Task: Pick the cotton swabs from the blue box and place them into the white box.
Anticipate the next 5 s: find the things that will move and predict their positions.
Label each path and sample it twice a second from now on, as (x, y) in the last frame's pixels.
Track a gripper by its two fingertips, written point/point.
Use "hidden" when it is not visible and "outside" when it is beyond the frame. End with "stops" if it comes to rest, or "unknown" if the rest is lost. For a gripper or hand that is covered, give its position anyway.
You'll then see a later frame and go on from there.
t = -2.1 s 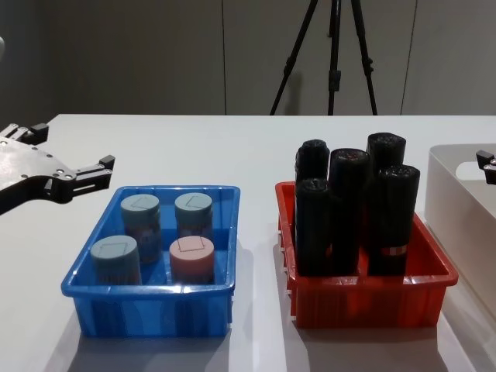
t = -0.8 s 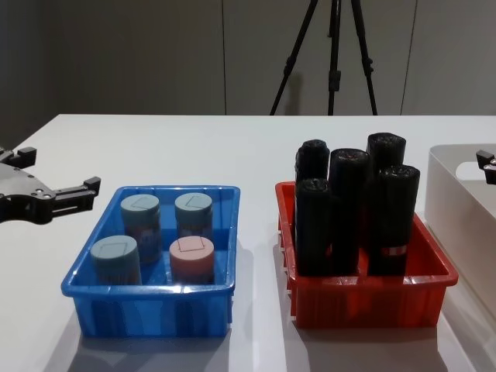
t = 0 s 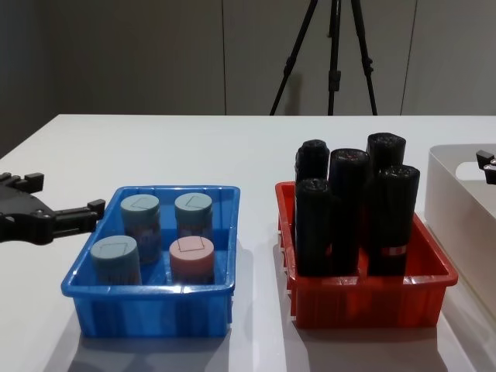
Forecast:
left gripper: (40, 181)/(101, 208) (45, 194)/(105, 218) (57, 206)/(117, 230) (65, 212)/(124, 235) (71, 214)/(129, 236) (79, 219)/(136, 241) (88, 225)/(143, 248) (91, 232)/(146, 255) (94, 235)/(147, 258) (96, 241)/(149, 265) (96, 243)/(148, 267)

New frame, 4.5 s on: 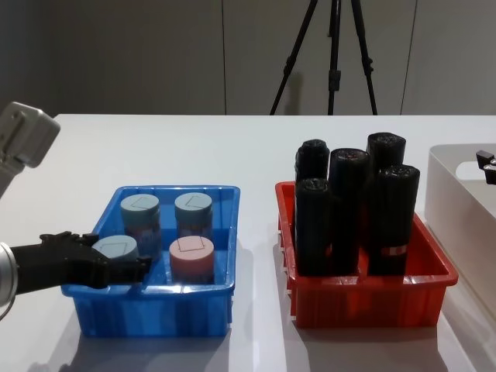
cotton swab jar with blue lid: (119, 270) (116, 270) (114, 270) (114, 270) (116, 268) (118, 267) (112, 243) (107, 220) (88, 211) (68, 202) (93, 198)
left gripper: (96, 241)/(149, 265) (96, 243)/(148, 267) (95, 245)/(148, 269) (98, 247)/(144, 268) (101, 247)/(142, 266) (103, 247)/(141, 263) (96, 221)/(136, 238) (89, 195)/(130, 212) (67, 186)/(111, 203) (45, 176)/(91, 195) (70, 170)/(115, 191)

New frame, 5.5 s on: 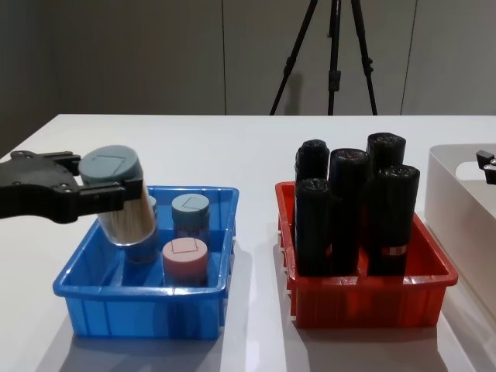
cotton swab jar with blue lid: (119, 195) (159, 183) (198, 171) (238, 163) (266, 163) (279, 166) (293, 170) stops
left gripper: (95, 164)/(139, 188) (133, 151)/(179, 176) (172, 139)/(219, 163) (210, 130)/(259, 155) (237, 128)/(287, 155) (251, 131)/(302, 158) (265, 133)/(316, 161) stops
right gripper: (481, 158)/(494, 126) (481, 158)/(494, 126) (481, 158)/(494, 126) (481, 158)/(494, 126) (481, 158)/(494, 126) (481, 158)/(494, 126) (481, 158)/(494, 126) (481, 162)/(494, 128) (481, 170)/(494, 132) (460, 178)/(494, 134) (443, 185)/(487, 136)

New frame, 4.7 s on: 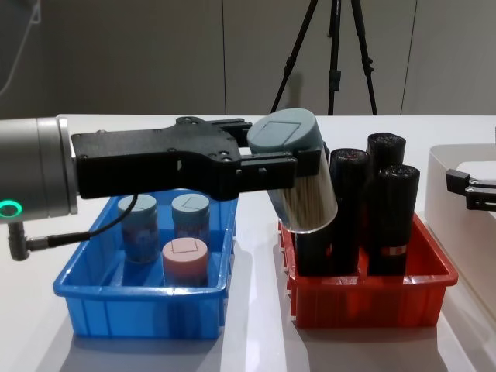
right gripper: (450, 180)/(494, 134) (439, 189)/(481, 137) (422, 200)/(459, 142) (400, 212)/(433, 147) (370, 223)/(401, 152) (335, 225)/(366, 153) (304, 227)/(335, 156) (283, 227)/(313, 160) (266, 228)/(296, 162) (257, 232)/(286, 165) (255, 229)/(283, 168)

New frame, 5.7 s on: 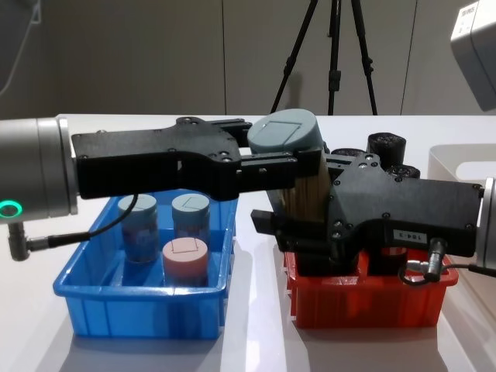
cotton swab jar with blue lid: (294, 170) (294, 170) (294, 170) (293, 173) (293, 173) (321, 161) (368, 130) (418, 115) (451, 112) (479, 111) (494, 110)
right gripper: (254, 221)/(280, 172) (255, 220)/(280, 173) (256, 219)/(280, 173) (255, 220)/(280, 174) (255, 220)/(280, 174) (282, 207)/(308, 163) (334, 177)/(356, 135) (375, 156)/(404, 121) (411, 146)/(441, 115) (447, 140)/(475, 111) (468, 136)/(494, 109)

